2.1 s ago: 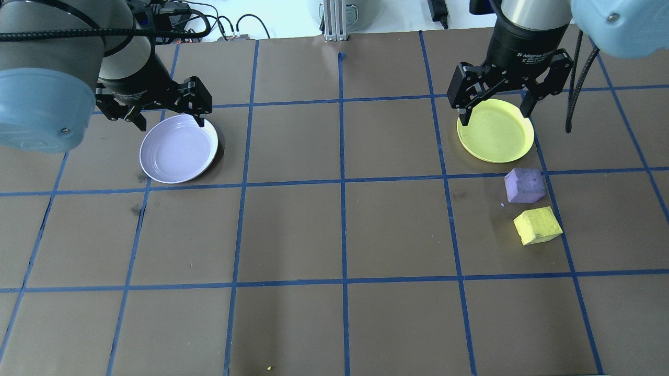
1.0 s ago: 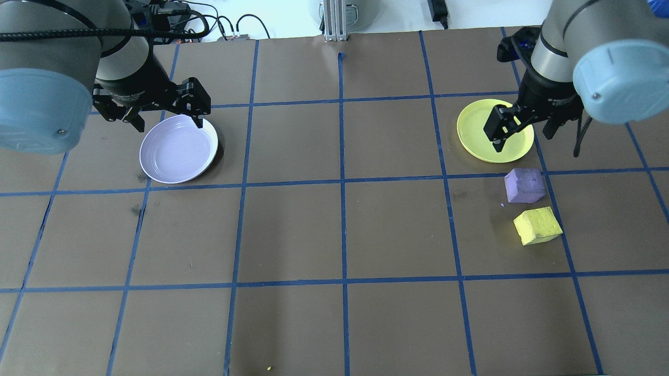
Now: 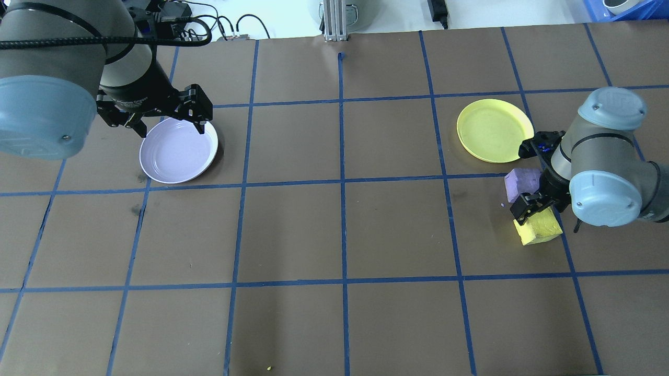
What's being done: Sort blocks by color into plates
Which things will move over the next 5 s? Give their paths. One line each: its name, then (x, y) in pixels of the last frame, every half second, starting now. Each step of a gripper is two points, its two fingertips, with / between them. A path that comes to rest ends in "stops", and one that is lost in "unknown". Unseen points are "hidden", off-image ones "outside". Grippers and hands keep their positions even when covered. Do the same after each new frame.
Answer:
yellow block: (537, 226) (547, 224) (555, 181) (519, 126) (496, 130) (492, 129) (492, 129) (492, 129) (492, 129) (492, 129) hidden
purple block: (525, 186) (525, 186) (525, 186) (525, 186) (525, 186) (525, 186) (525, 186) (525, 186) (524, 186) (469, 192) (389, 204)
right gripper: (520, 223)/(559, 210) (533, 223)/(563, 211) (541, 179)/(572, 167) (507, 124)/(533, 112) (493, 122)/(525, 114) (504, 128)/(542, 121) (519, 152)/(559, 148) (506, 182)/(545, 179) (510, 185)/(542, 179) (454, 188)/(485, 184) (375, 198)/(405, 198)

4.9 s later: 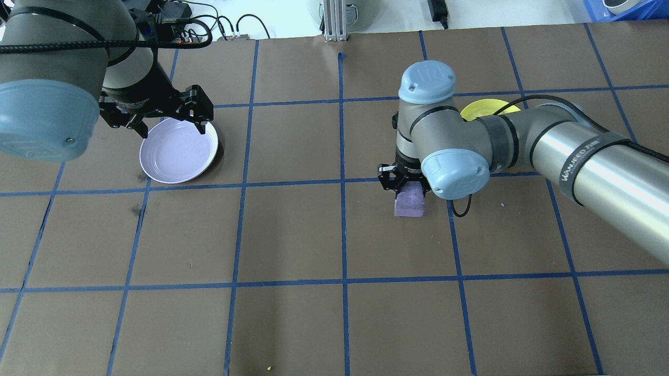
purple block: (410, 200) (336, 215) (311, 220) (308, 220) (308, 220) (308, 220) (308, 220) (308, 220) (307, 221) (281, 197) (218, 156)
left gripper: (145, 137)/(203, 134) (144, 138)/(202, 135) (147, 140)/(204, 136) (167, 150)/(223, 146) (224, 179)/(276, 179) (260, 193)/(307, 197) (281, 206)/(326, 211) (287, 217)/(330, 221) (289, 221)/(325, 226) (265, 195)/(295, 202) (201, 153)/(230, 161)
right gripper: (396, 194)/(425, 193) (321, 208)/(352, 209) (294, 211)/(336, 214) (336, 182)/(383, 184) (415, 151)/(468, 154) (448, 147)/(510, 150) (460, 154)/(526, 157) (461, 158)/(528, 160) stops

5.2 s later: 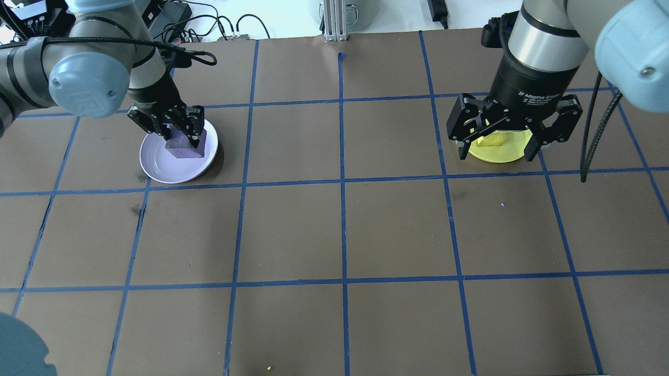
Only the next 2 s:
purple block: (185, 141) (172, 135) (175, 140) stops
left gripper: (168, 139)/(195, 146) (155, 136)/(181, 141) (144, 136)/(182, 136) (125, 128)/(172, 125) (119, 124)/(170, 120)

